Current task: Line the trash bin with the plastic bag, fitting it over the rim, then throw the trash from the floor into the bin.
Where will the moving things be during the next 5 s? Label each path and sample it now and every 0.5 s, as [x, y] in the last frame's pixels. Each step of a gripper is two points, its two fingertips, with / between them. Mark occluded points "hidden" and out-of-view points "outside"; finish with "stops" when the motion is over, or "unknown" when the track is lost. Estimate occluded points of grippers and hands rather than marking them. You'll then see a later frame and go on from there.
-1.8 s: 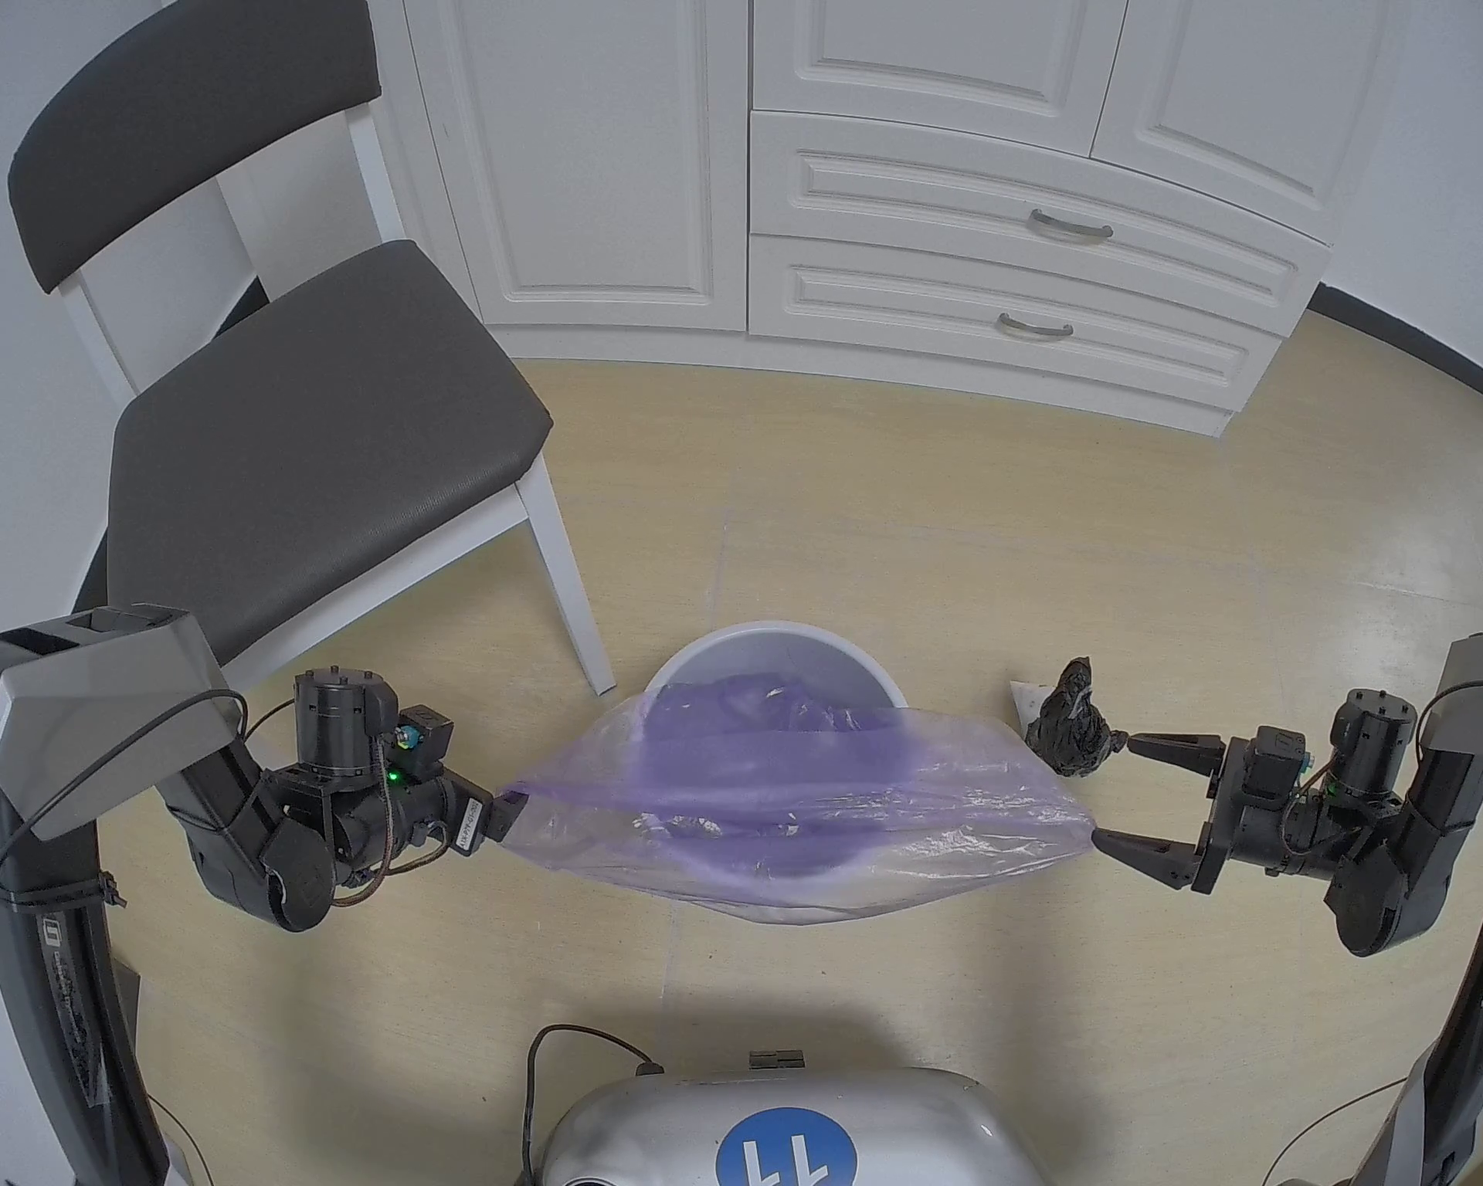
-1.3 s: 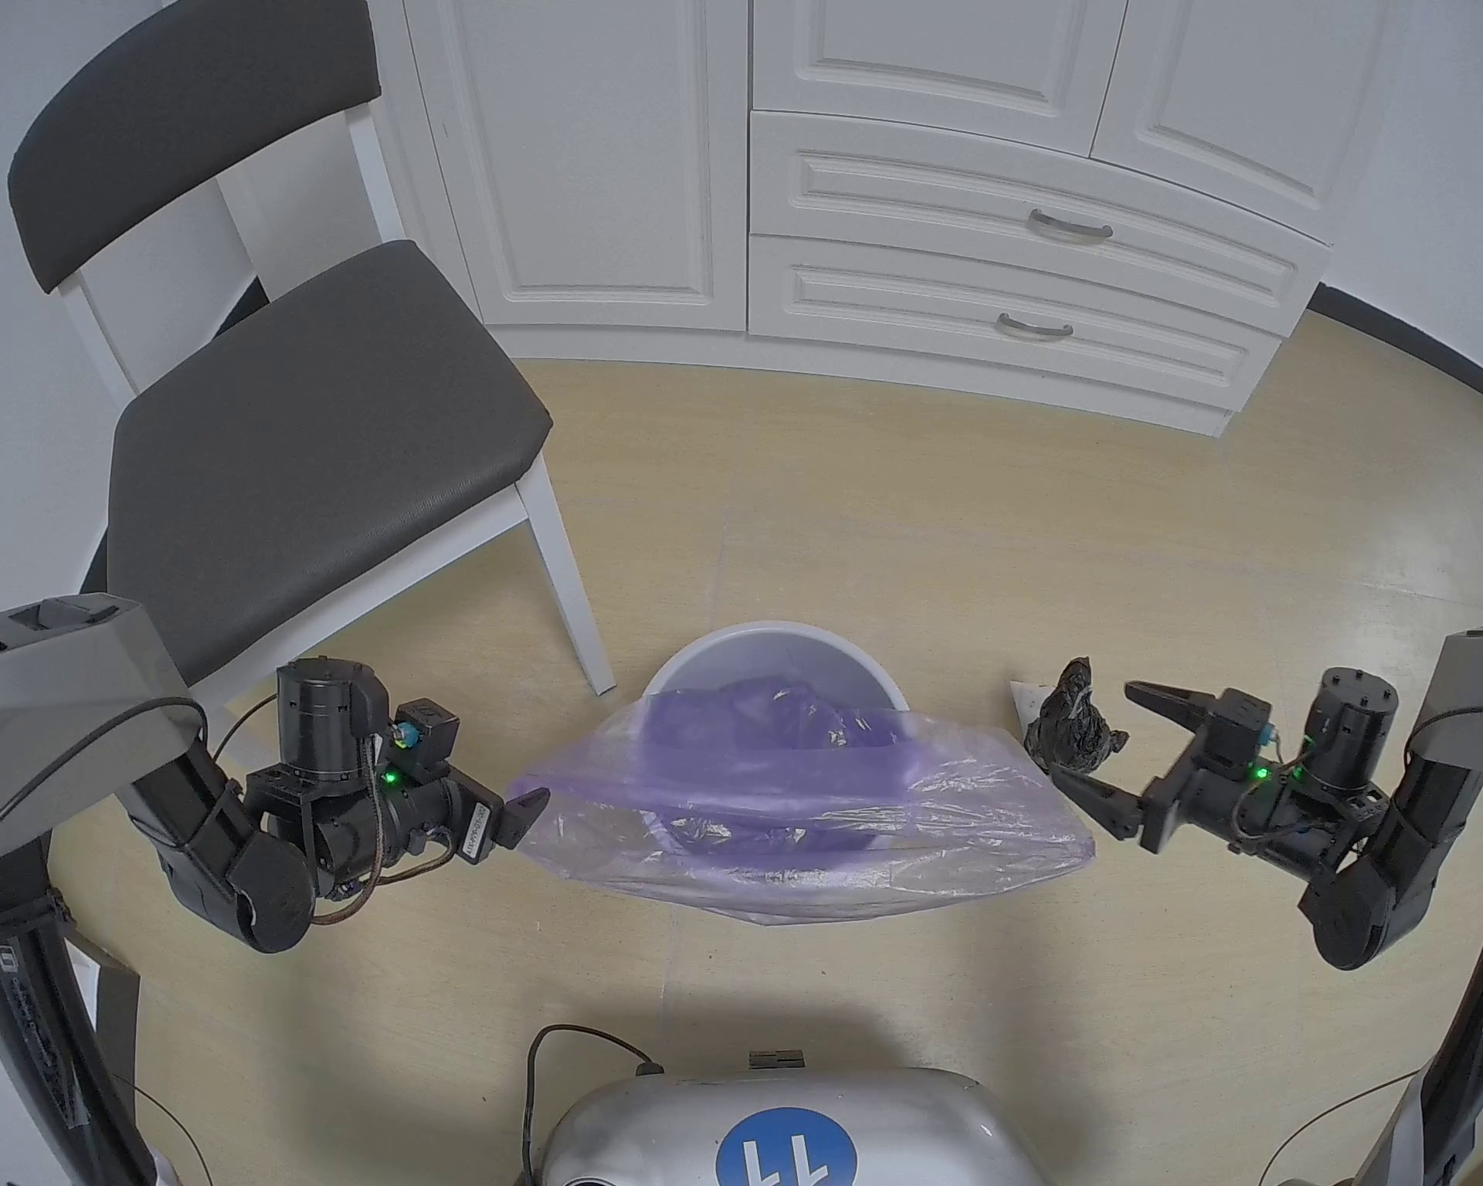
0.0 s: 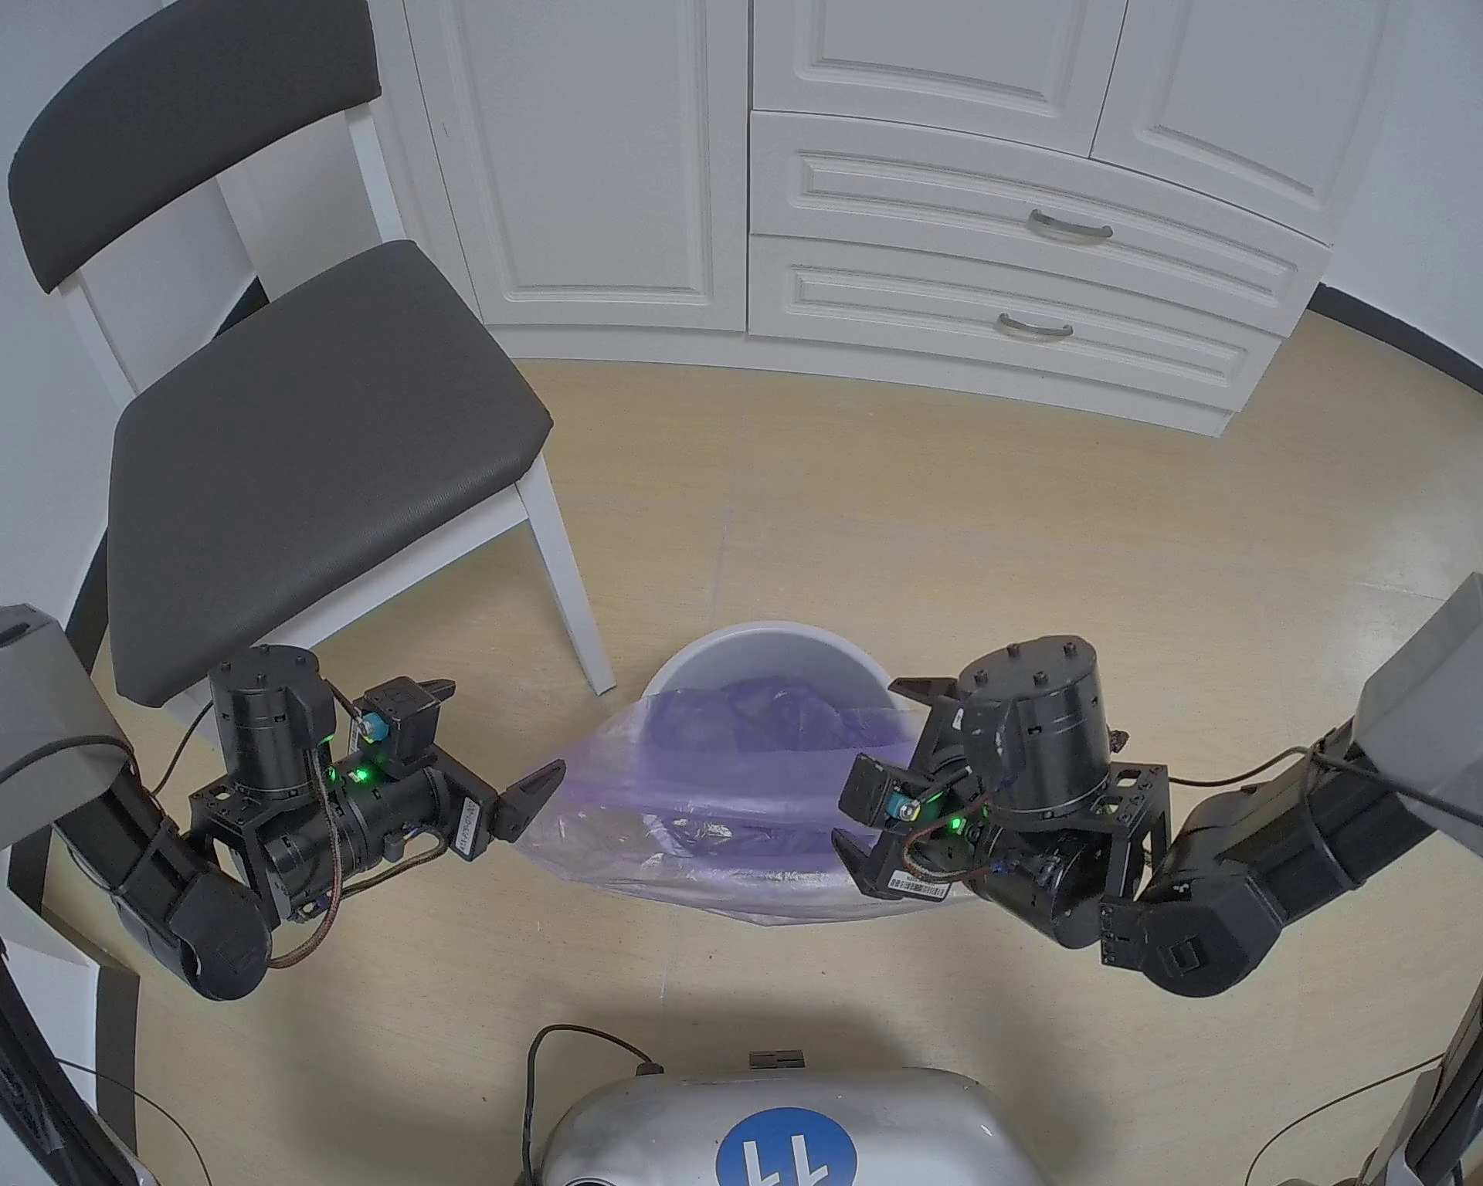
translucent purple plastic bag: [795, 806] [795, 806] [794, 806] [792, 801] [790, 778] [783, 739] [782, 729] [780, 722] stops
robot's left gripper: [450, 692]/[555, 767] [444, 687]/[550, 760] [442, 687]/[547, 759] [438, 687]/[543, 758] [428, 672]/[534, 741] [435, 654]/[544, 723] [447, 649]/[557, 718] [441, 641]/[552, 709] [436, 636]/[548, 704] [430, 639]/[544, 711] [428, 642]/[546, 722]
robot's right gripper: [842, 829]/[897, 691] [815, 852]/[861, 725] [818, 830]/[864, 710] [821, 751]/[824, 744] [823, 661]/[827, 656] [825, 571]/[830, 569] [809, 544]/[815, 543] [809, 529]/[822, 527] [754, 557]/[863, 529] [816, 672]/[920, 602] [920, 808]/[1029, 709]

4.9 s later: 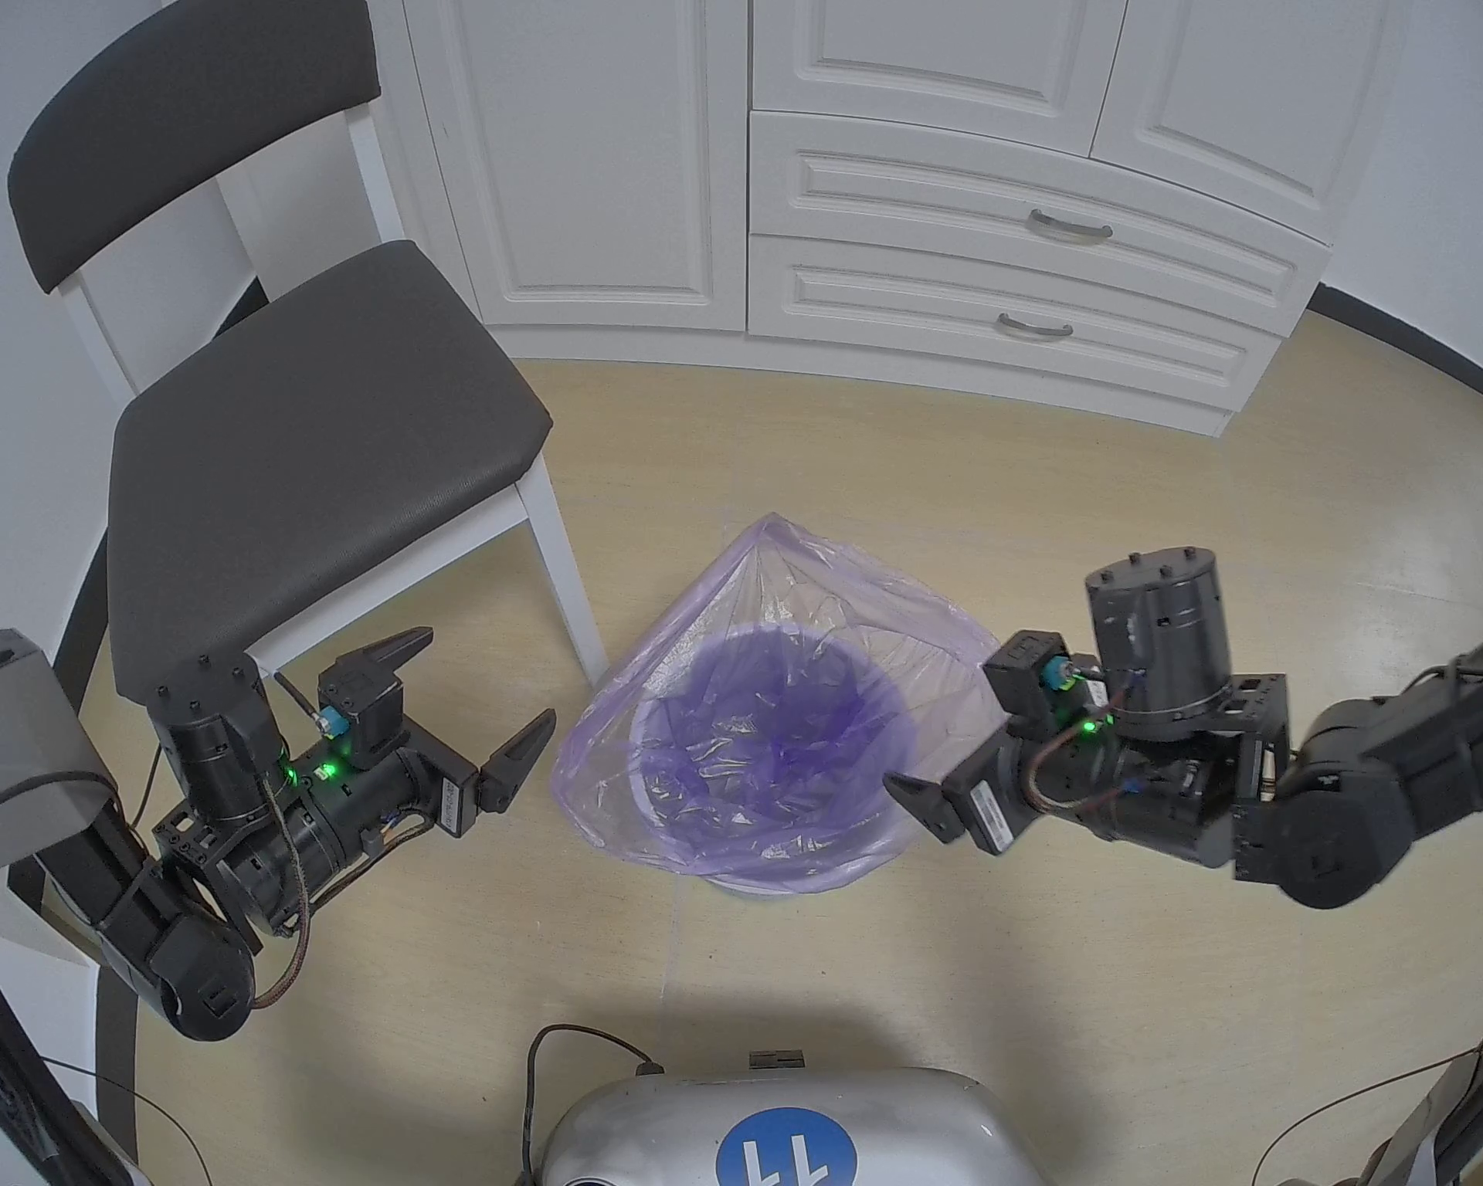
robot's left gripper: [427, 640]/[545, 717] [456, 668]/[580, 756] [608, 689]/[734, 776] [675, 749]/[781, 842] [686, 766]/[787, 854] [705, 788]/[799, 875] [710, 801]/[800, 883] [747, 834]/[762, 848] [762, 879]/[767, 884] [774, 895]/[779, 901] [797, 928]/[801, 934]
robot's right gripper: [896, 777]/[1003, 681] [957, 744]/[1088, 670] [1025, 733]/[1150, 678] [1049, 826]/[1169, 736] [1036, 865]/[1155, 766] [1032, 871]/[1149, 773] [1031, 871]/[1147, 775] [1032, 872]/[1149, 776] [1030, 876]/[1146, 778] [1031, 882]/[1147, 783] [1029, 897]/[1143, 797]

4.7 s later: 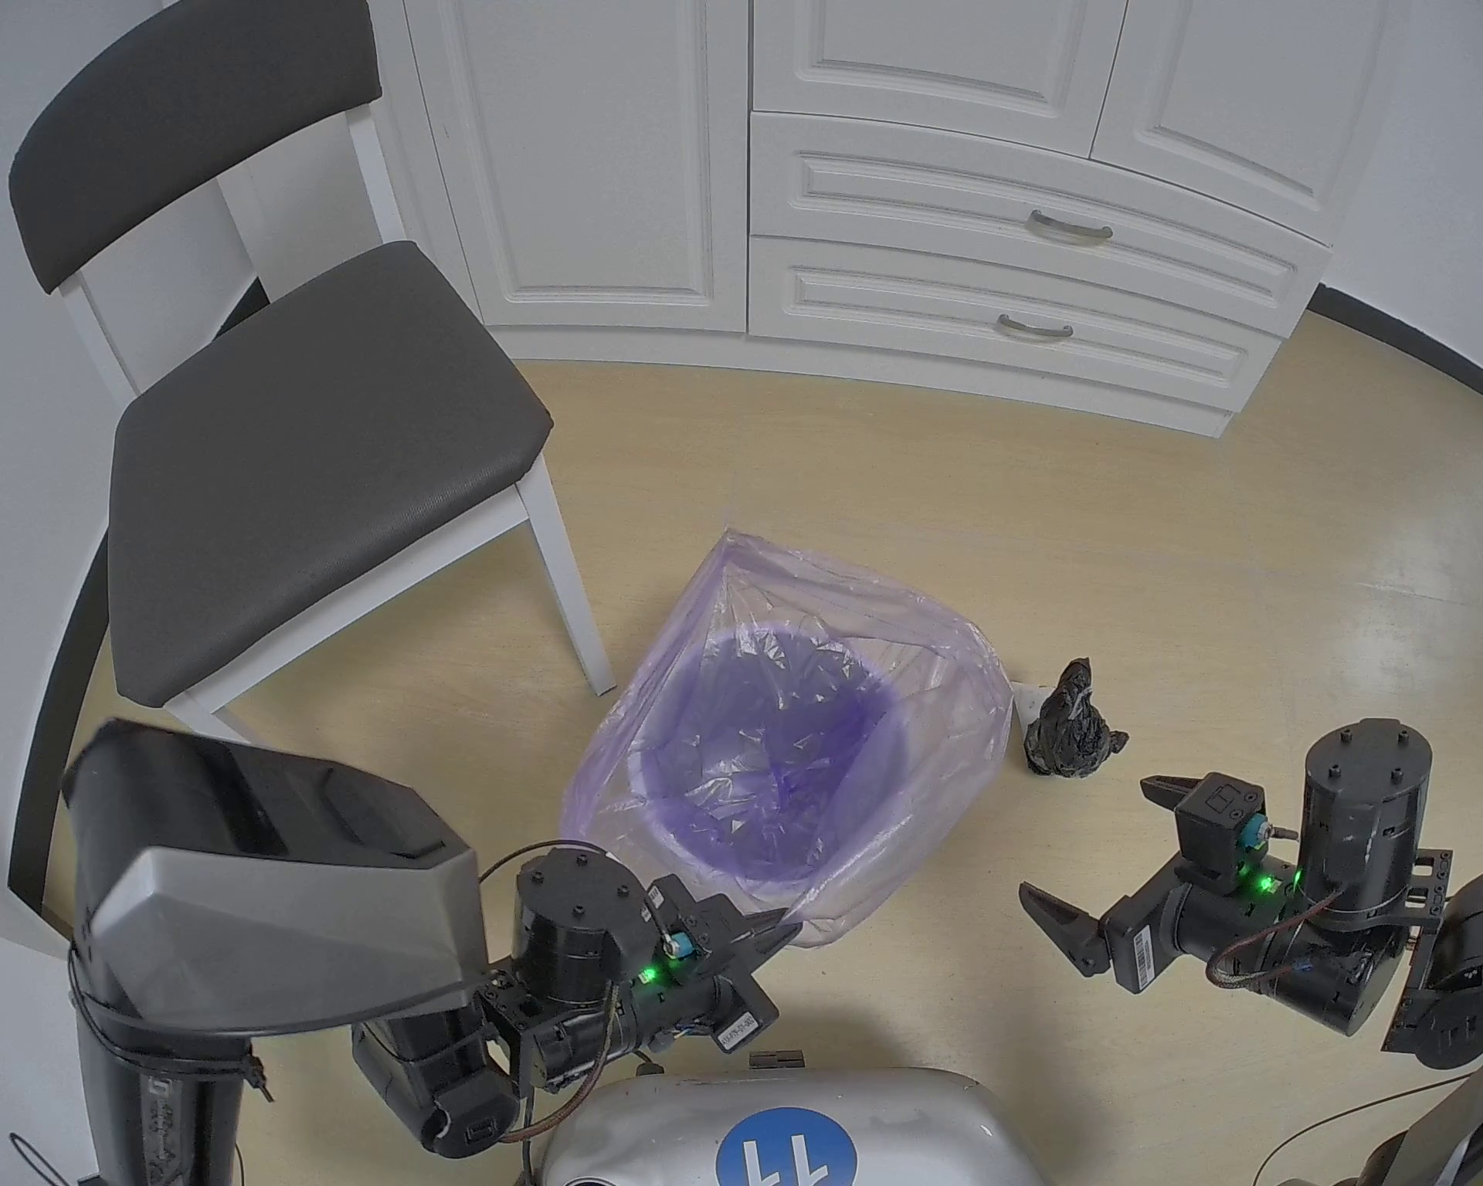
robot's left gripper: [787, 917]/[791, 923] [781, 923]/[786, 928] [740, 882]/[782, 932] [708, 816]/[803, 935] [606, 686]/[717, 793] [583, 653]/[703, 701] [553, 648]/[664, 683] [512, 622]/[621, 646] [521, 620]/[627, 636] [518, 666]/[620, 689] [495, 664]/[600, 695]
robot's right gripper: [1031, 888]/[1146, 788] [1025, 905]/[1138, 804] [1007, 909]/[1120, 809] [956, 863]/[1079, 779] [900, 787]/[1030, 732] [905, 712]/[1026, 679] [914, 656]/[1026, 640] [916, 620]/[1023, 614] [933, 598]/[1033, 599] [944, 633]/[1040, 632] [964, 664]/[1062, 654]

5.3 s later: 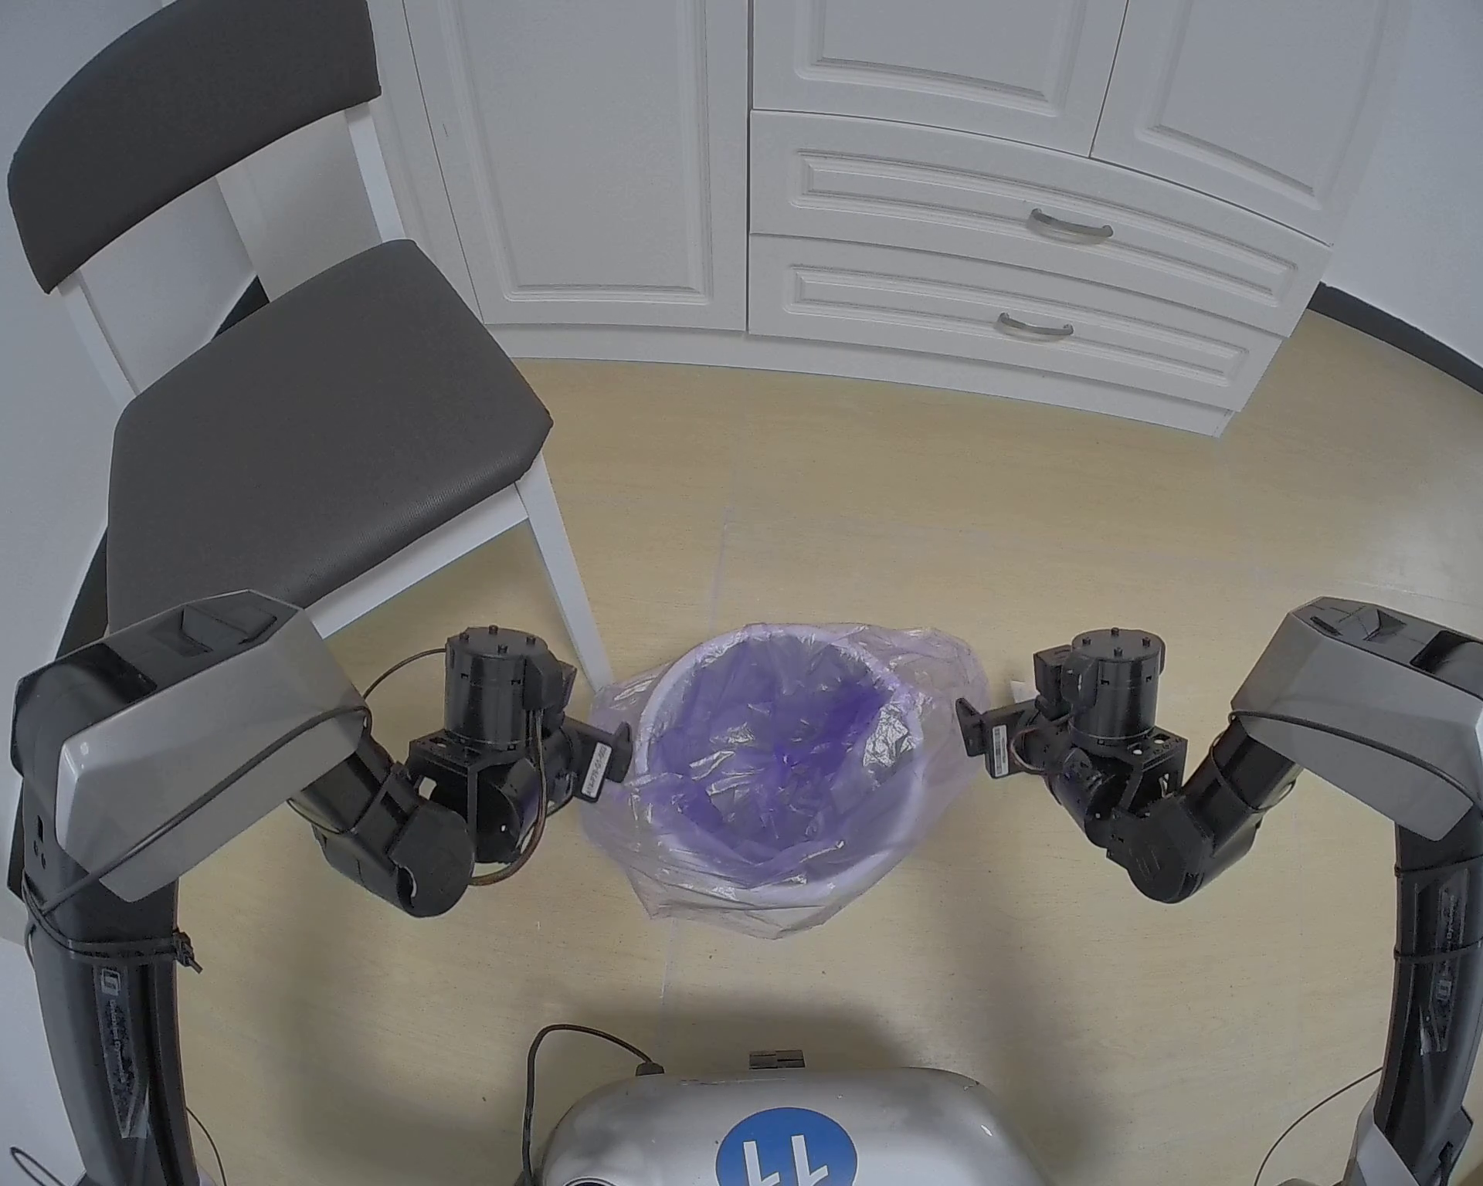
robot's left gripper: [511, 689]/[618, 730] [518, 746]/[617, 809] [543, 792]/[634, 857] [542, 788]/[631, 846] [539, 791]/[627, 846] [549, 783]/[640, 843] stops
robot's right gripper: [967, 704]/[1067, 678] [962, 786]/[1058, 739] [947, 826]/[1039, 779] [960, 818]/[1048, 778] [965, 820]/[1053, 780] [950, 770]/[1049, 726] [956, 744]/[1015, 722] [973, 754]/[977, 752] [978, 761]/[982, 759] [1015, 704]/[1026, 699] [940, 713]/[1041, 675]

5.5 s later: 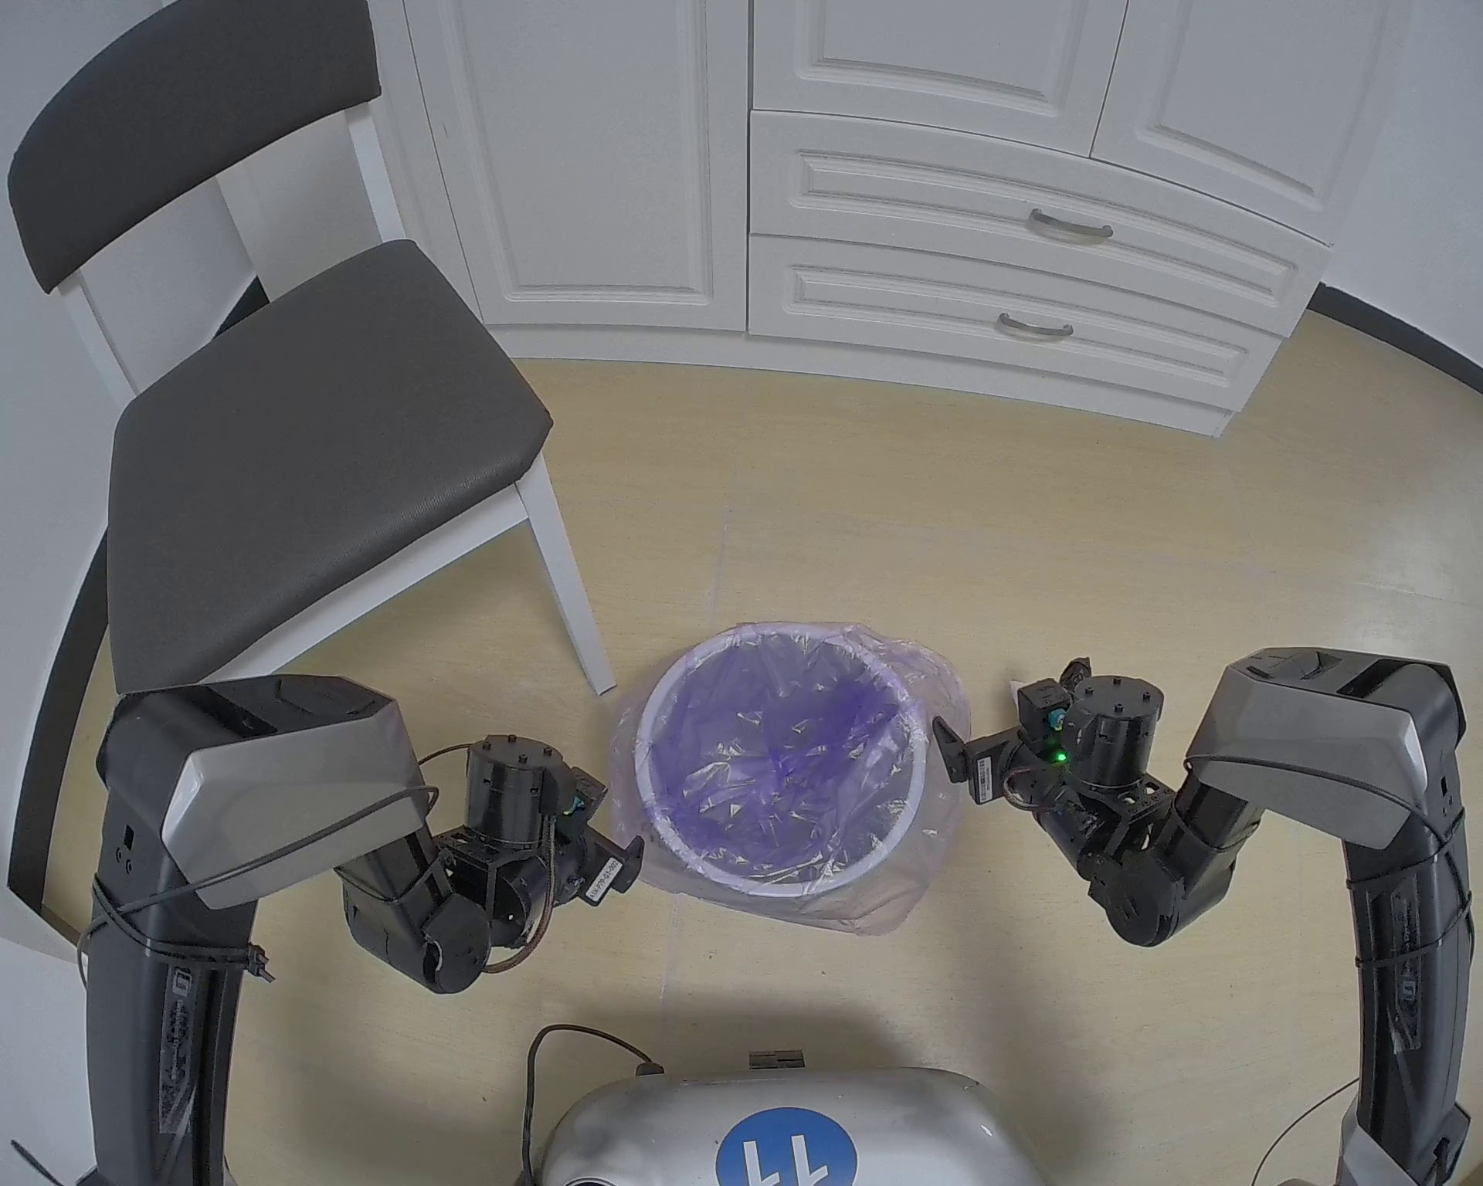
robot's left gripper: [542, 778]/[632, 841] [542, 778]/[632, 841] [543, 778]/[632, 841] [544, 779]/[631, 835] [540, 787]/[627, 839] [539, 783]/[628, 843] [519, 802]/[614, 874] [489, 771]/[593, 851] [380, 623]/[492, 703] [308, 561]/[419, 631] [305, 564]/[416, 635]
robot's right gripper: [943, 721]/[1040, 687] [922, 771]/[1011, 747] [924, 783]/[1013, 760] [932, 771]/[1029, 739] [944, 748]/[1044, 715] [960, 744]/[1065, 696] [995, 740]/[1108, 677] [897, 740]/[1009, 670] [755, 779]/[858, 700] [787, 826]/[877, 752] [813, 844]/[905, 761]

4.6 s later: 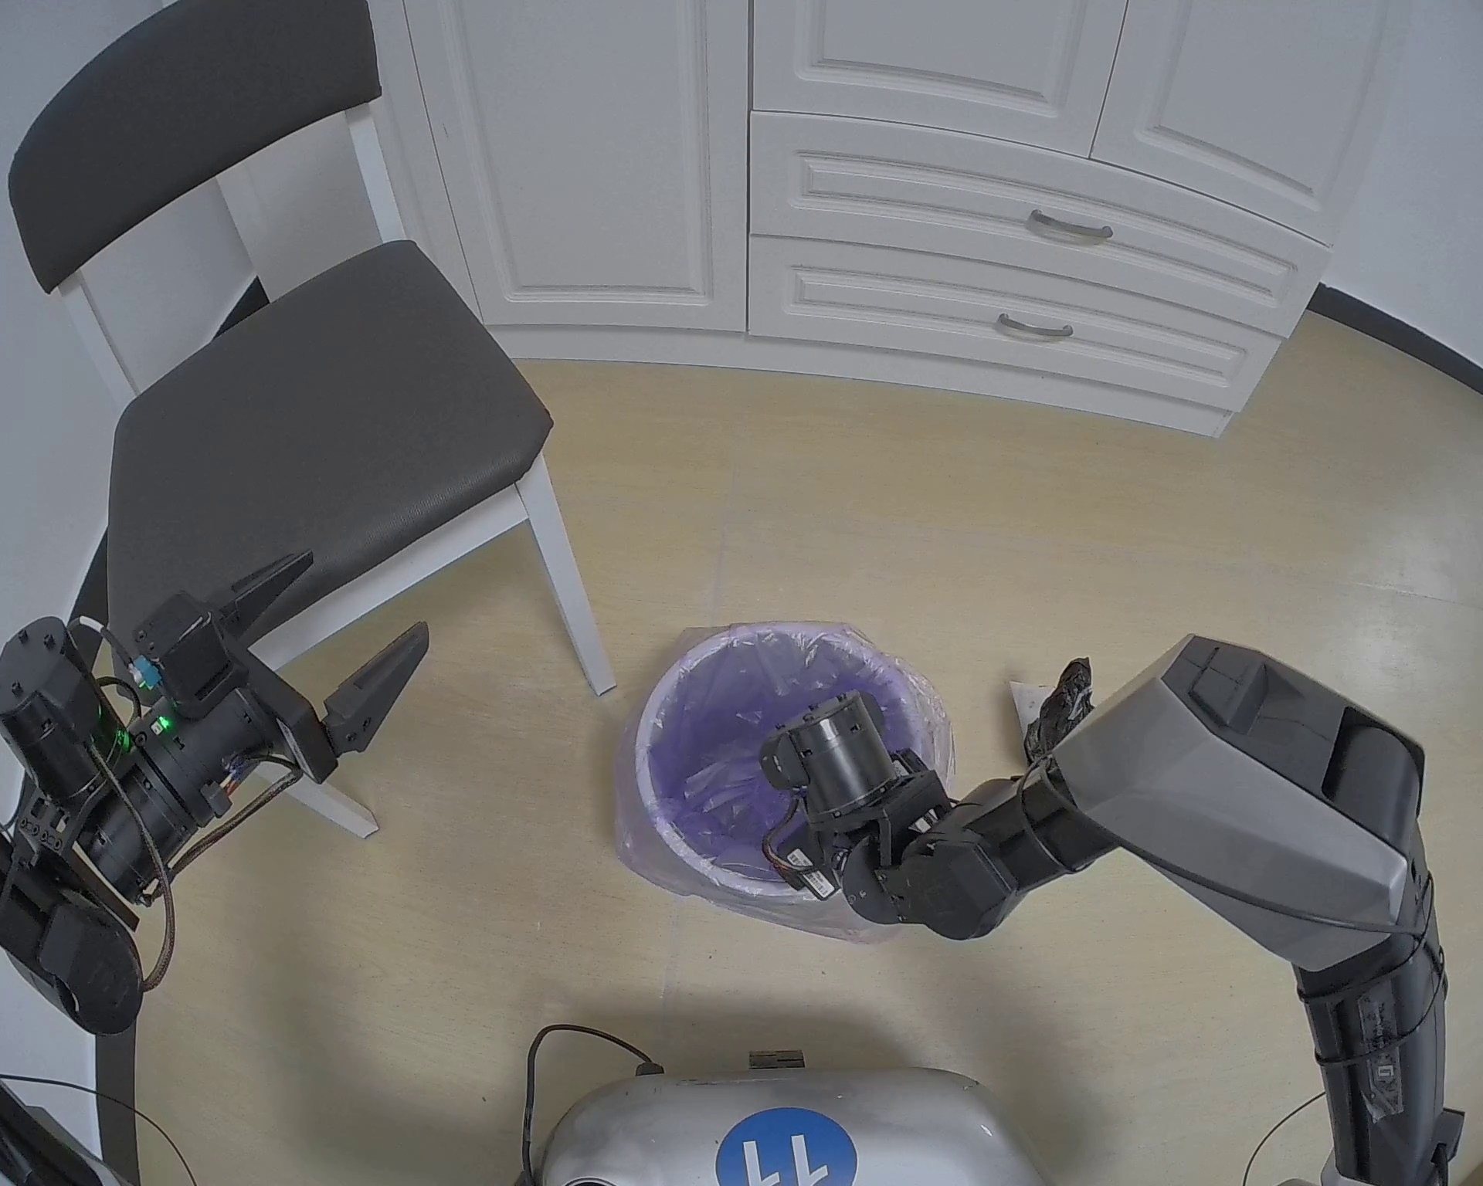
translucent purple plastic bag: [783, 778] [783, 778] [783, 778] [783, 778] [775, 778] [767, 778] [748, 765] [721, 739] stops
round white trash bin: [779, 760] [779, 760] [780, 760] [781, 760] [776, 758] [772, 756] [755, 741] [725, 713] stops
robot's right gripper: [798, 839]/[886, 762] [806, 823]/[901, 742] [841, 772]/[933, 704] [913, 781]/[1004, 704] [956, 789]/[1049, 715] [928, 806]/[1019, 739] [907, 797]/[999, 733] [868, 764]/[962, 713] [874, 754]/[979, 691] [792, 724]/[904, 648] [734, 724]/[830, 649]

